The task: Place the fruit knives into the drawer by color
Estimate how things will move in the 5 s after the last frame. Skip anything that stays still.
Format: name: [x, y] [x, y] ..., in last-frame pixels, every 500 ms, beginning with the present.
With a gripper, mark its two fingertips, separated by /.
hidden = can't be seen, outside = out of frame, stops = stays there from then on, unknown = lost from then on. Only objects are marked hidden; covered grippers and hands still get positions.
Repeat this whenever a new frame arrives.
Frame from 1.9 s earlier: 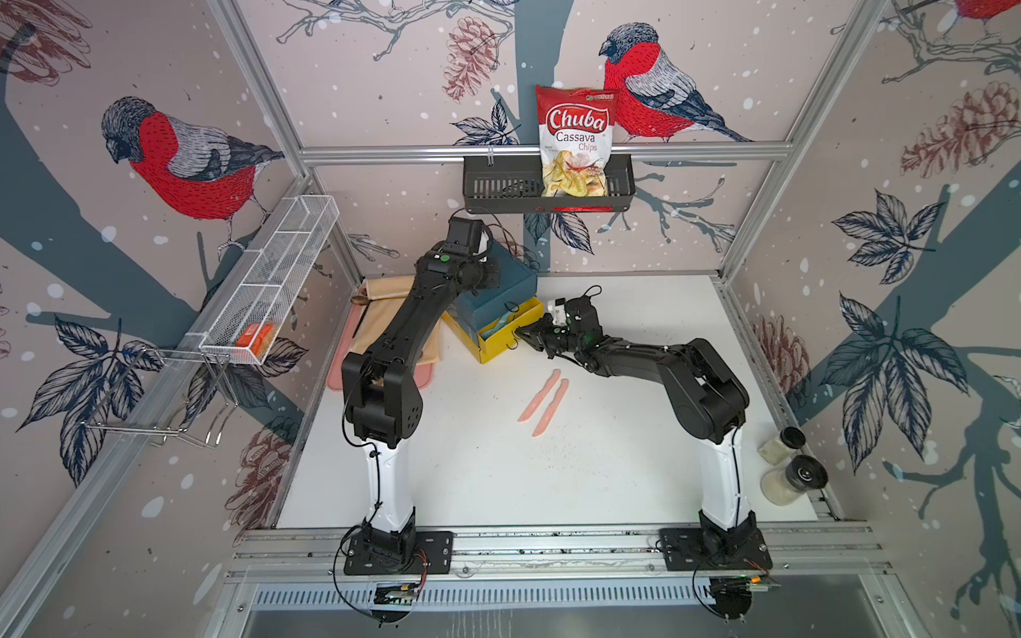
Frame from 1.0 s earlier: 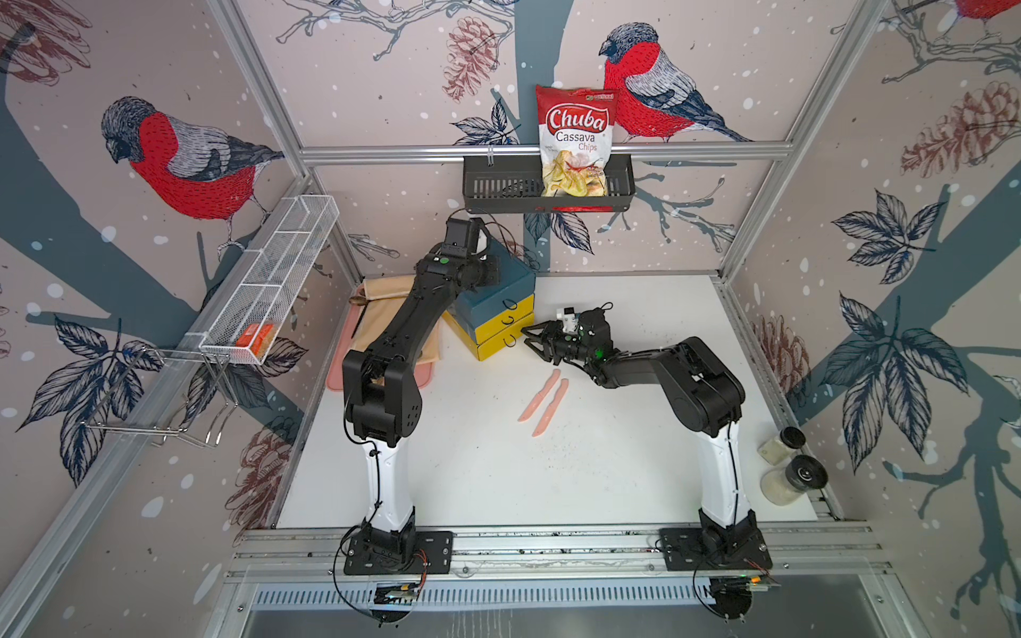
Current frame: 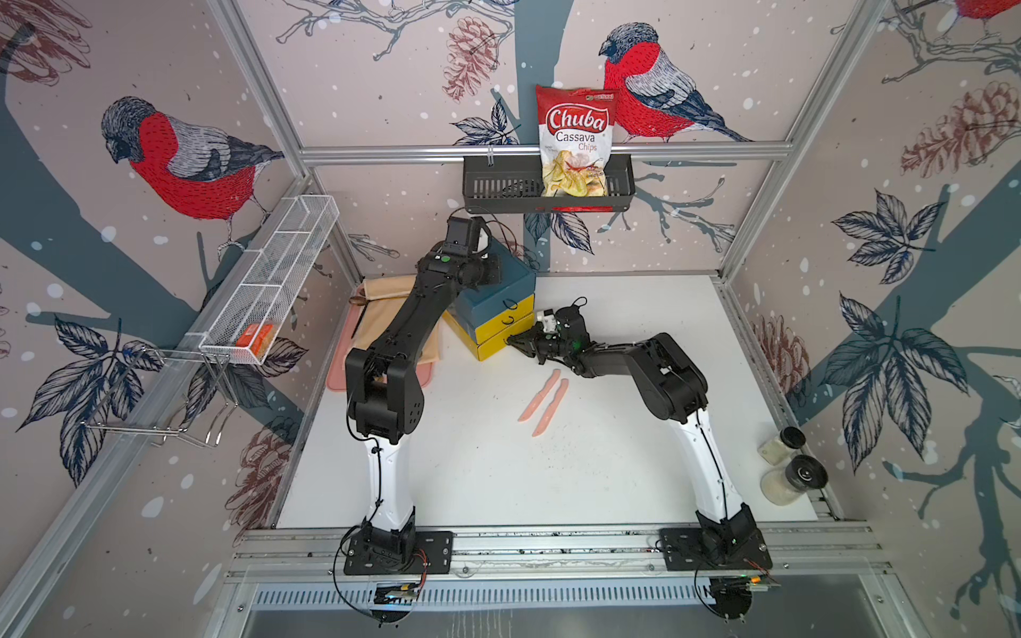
yellow drawer with loop handle: [504, 337] [514, 346] [518, 351] [518, 351] [518, 351] [515, 361] [514, 366] [518, 354] stops
robot's left gripper: [495, 275]/[496, 275] [496, 273]/[497, 273] [495, 273]/[499, 273] [485, 274]/[512, 274] [498, 313]/[532, 321] [480, 319]/[515, 324] [476, 293]/[508, 297] [482, 273]/[511, 276] [472, 269]/[503, 268] [472, 320]/[508, 319] [475, 377]/[510, 375]
robot's right gripper: [508, 340]/[508, 340] [528, 360]/[529, 361] [531, 353]/[537, 365] [539, 356]/[551, 372] [556, 370]/[575, 381] [546, 372]/[565, 382] [539, 376]/[559, 385] [544, 376]/[564, 385] [543, 376]/[562, 386] [552, 387]/[572, 396] [551, 393]/[568, 401]

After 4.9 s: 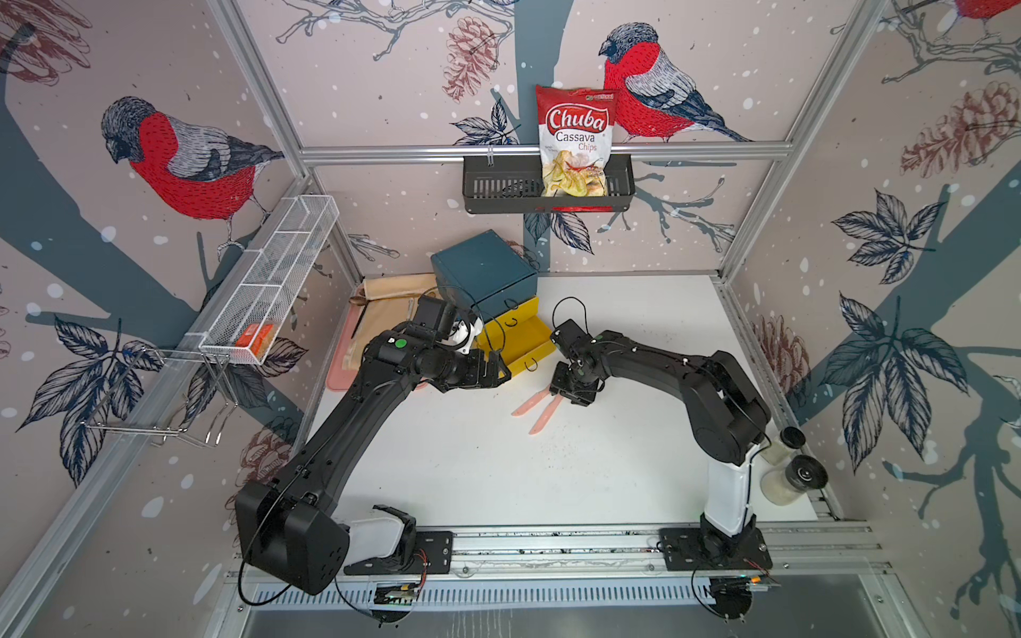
pink fruit knife: [549, 408] [549, 408] [566, 415] [573, 416] [573, 416] [578, 419] hidden hidden [517, 348] stops
robot's left gripper: [474, 378]/[509, 375] [476, 376]/[511, 374] [481, 375]/[515, 373] [485, 377]/[518, 373] [486, 375]/[519, 371] [489, 373]/[521, 369] [491, 351]/[525, 351] [472, 324]/[507, 327] [472, 321]/[507, 324] [482, 335]/[516, 340] [484, 376]/[516, 381]
robot's right gripper: [552, 393]/[570, 401] [546, 401]/[558, 405] [565, 406]/[574, 407] [569, 409]/[580, 409] [572, 409]/[576, 409] [575, 409]/[580, 410] [565, 387]/[569, 389] [522, 341]/[525, 344] [516, 327]/[524, 338] [518, 340]/[527, 350] [540, 386]/[553, 392]

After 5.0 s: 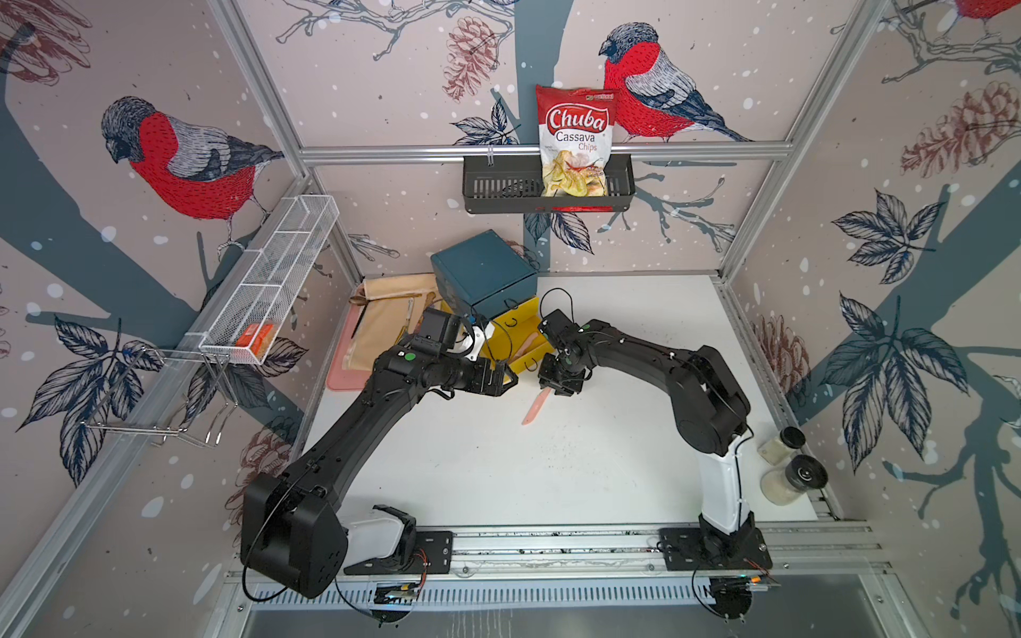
pink fruit knife: [541, 397] [544, 401] [558, 406] [573, 410] [573, 408] [577, 398] [555, 372] [519, 340] stops
robot's left gripper: [484, 375]/[516, 380] [484, 376]/[516, 381] [489, 376]/[520, 381] [510, 386]/[540, 393] [510, 387]/[541, 393] [511, 368]/[543, 374] [497, 336]/[531, 340] [485, 315]/[519, 319] [486, 301]/[520, 305] [493, 273]/[494, 273] [494, 285]/[494, 285]
robot's right gripper: [541, 387]/[554, 392] [541, 387]/[551, 391] [563, 395]/[568, 397] [573, 402]/[582, 404] [574, 403]/[577, 404] [578, 388]/[582, 389] [554, 360]/[557, 362] [520, 331]/[523, 334] [515, 326]/[522, 335] [546, 369]/[546, 369] [536, 357]/[536, 358]

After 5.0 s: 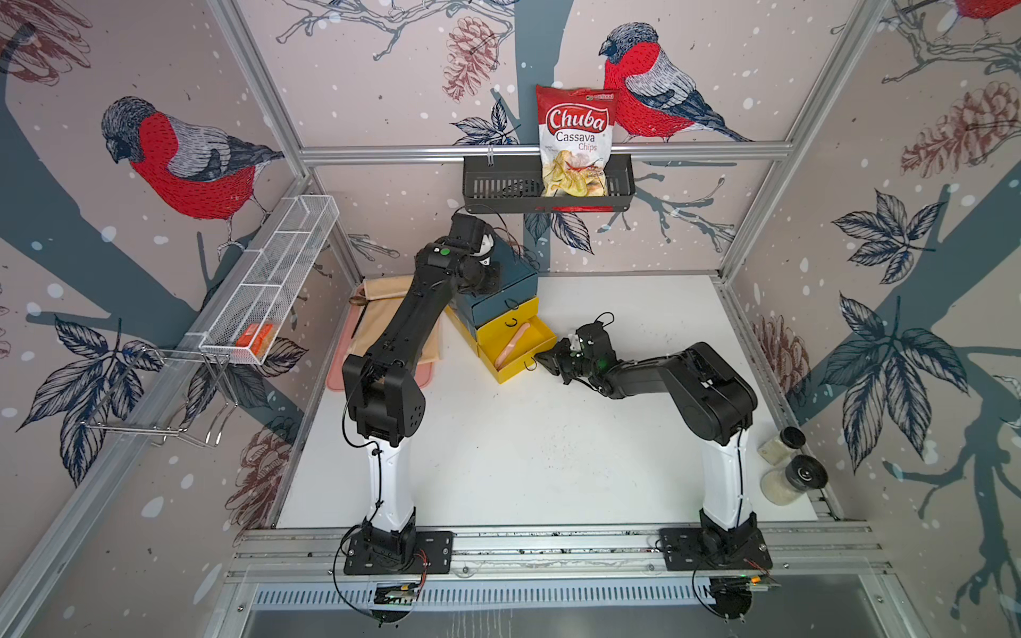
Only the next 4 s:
yellow drawer with loop handle: [518, 348] [508, 339] [504, 335] stops
robot's left gripper: [494, 284]/[495, 284] [495, 280]/[495, 280] [495, 279]/[496, 279] [495, 279]/[496, 279] [466, 279]/[494, 278] [402, 341]/[443, 337] [390, 370]/[431, 366] [386, 361]/[426, 355] [394, 358]/[434, 355]
robot's right gripper: [535, 356]/[535, 356] [516, 337]/[516, 337] [518, 335]/[518, 335] [511, 313]/[511, 314] [534, 300]/[535, 314] [650, 288]/[674, 307] [679, 354]/[716, 366] [684, 355]/[723, 367] [689, 352]/[729, 367]

